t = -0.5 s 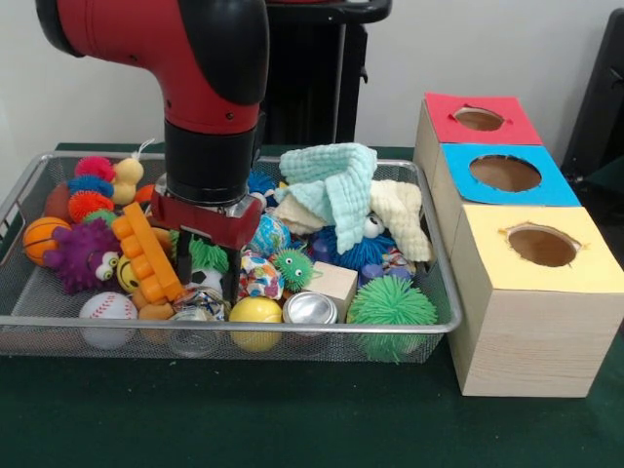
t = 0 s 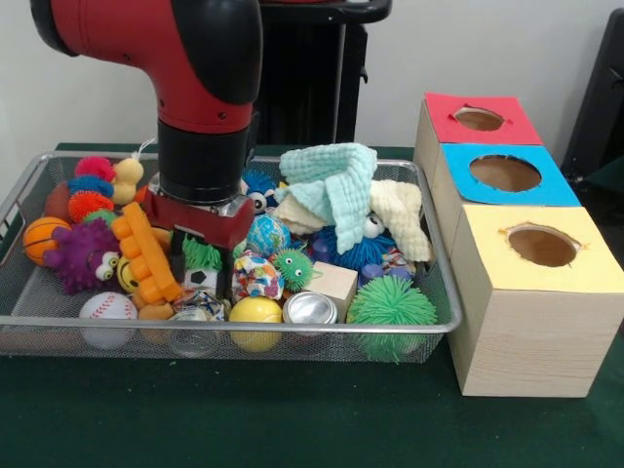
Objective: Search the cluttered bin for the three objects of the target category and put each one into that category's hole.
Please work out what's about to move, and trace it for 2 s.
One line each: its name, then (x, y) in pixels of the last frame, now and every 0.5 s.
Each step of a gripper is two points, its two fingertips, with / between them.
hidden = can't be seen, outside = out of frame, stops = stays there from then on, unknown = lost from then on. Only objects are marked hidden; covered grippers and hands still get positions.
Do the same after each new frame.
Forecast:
orange toy building block: (146, 254) (96, 255) (47, 263) (45, 265) (43, 267)
white baseball: (108, 320) (87, 318) (51, 322) stops
purple spiky toy with eyes: (84, 255) (84, 259) (91, 266) stops
gripper: (214, 296)/(180, 285) (143, 302)/(112, 289) (45, 321)/(15, 306) (47, 323)/(15, 308) (45, 326)/(12, 312)

